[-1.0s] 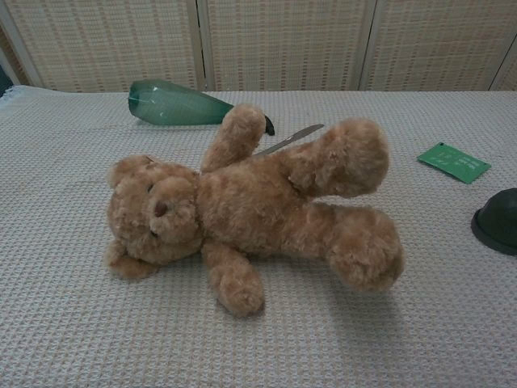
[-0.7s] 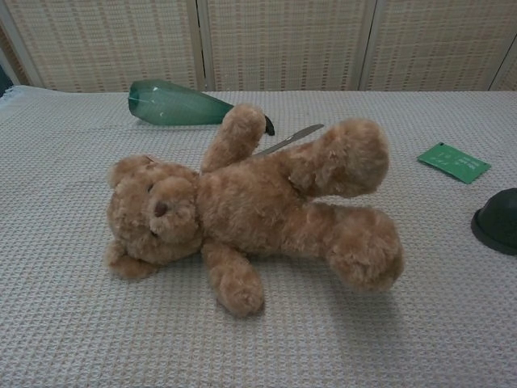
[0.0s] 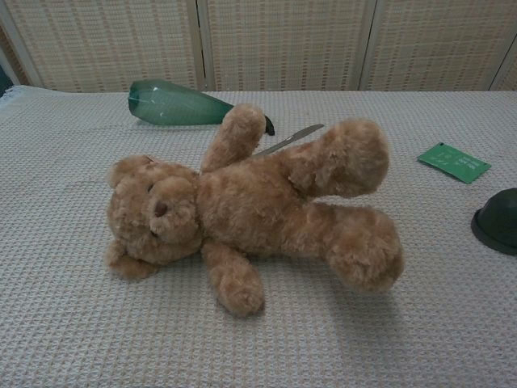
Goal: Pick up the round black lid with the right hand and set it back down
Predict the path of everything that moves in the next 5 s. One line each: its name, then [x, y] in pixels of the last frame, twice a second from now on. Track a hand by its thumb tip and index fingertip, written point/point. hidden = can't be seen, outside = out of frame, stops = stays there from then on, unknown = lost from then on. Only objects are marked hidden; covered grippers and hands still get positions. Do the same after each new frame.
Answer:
black dome-shaped lid: [508, 218] [508, 218] [508, 218] [508, 218] [508, 218] [515, 220] [505, 163] [515, 137] hidden [515, 154] [515, 196]
round black dice tray: [506, 230] [506, 230] [506, 230] [506, 230] [506, 230] [515, 231] [502, 172] [515, 147] hidden [515, 162] [515, 208]
right robot hand: outside [515, 217]/[511, 153] [515, 239]/[462, 172] [506, 253]/[457, 182] [503, 254]/[459, 190] [515, 254]/[490, 212] [494, 196]/[473, 147] [515, 172]/[510, 116] outside [515, 188]/[490, 130] [514, 230]/[486, 186]

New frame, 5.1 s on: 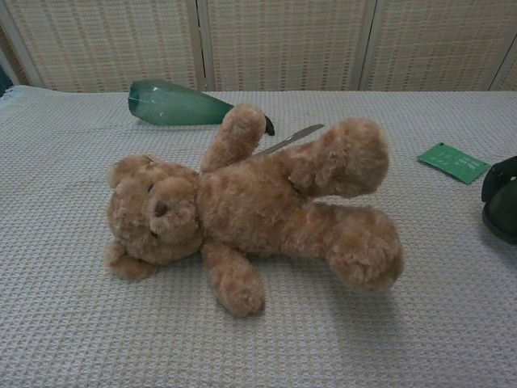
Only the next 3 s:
black dome-shaped lid: [515, 206] [508, 217] [503, 216] [503, 216] [505, 215] [508, 196] hidden
round black dice tray: [515, 219] [507, 229] [501, 228] [501, 228] [500, 230] [492, 229] [492, 229]
right robot hand: [514, 241]/[485, 200] [503, 251]/[470, 204] [514, 239]/[466, 176] [515, 217]/[478, 157] [515, 224]/[492, 188] [515, 210]/[498, 170] outside

